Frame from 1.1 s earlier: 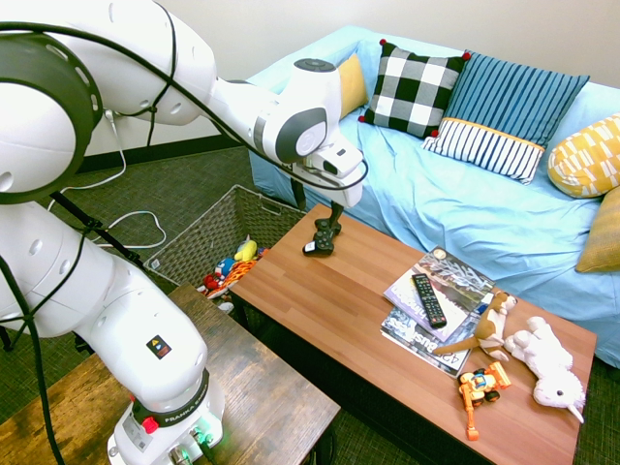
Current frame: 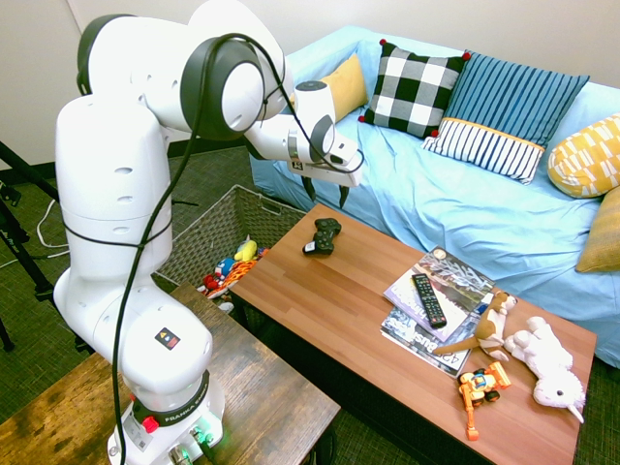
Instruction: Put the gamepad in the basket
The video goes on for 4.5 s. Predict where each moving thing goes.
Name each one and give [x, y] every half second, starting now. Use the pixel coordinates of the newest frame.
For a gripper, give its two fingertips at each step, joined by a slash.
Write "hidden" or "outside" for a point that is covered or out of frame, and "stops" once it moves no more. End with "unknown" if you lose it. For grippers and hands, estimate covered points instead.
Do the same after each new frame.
black gamepad: [323, 237] [323, 237] [323, 237] [323, 237] [323, 237] [323, 233] [324, 225] [272, 210] [251, 211] [244, 228]
robot gripper: [314, 201]/[341, 207] [314, 216]/[340, 222] [310, 218]/[336, 224] [310, 226]/[336, 232] [312, 231]/[337, 237] [314, 227]/[336, 234] [316, 220]/[335, 227] [266, 209]/[286, 211] [246, 211]/[265, 213] [239, 226]/[257, 229]

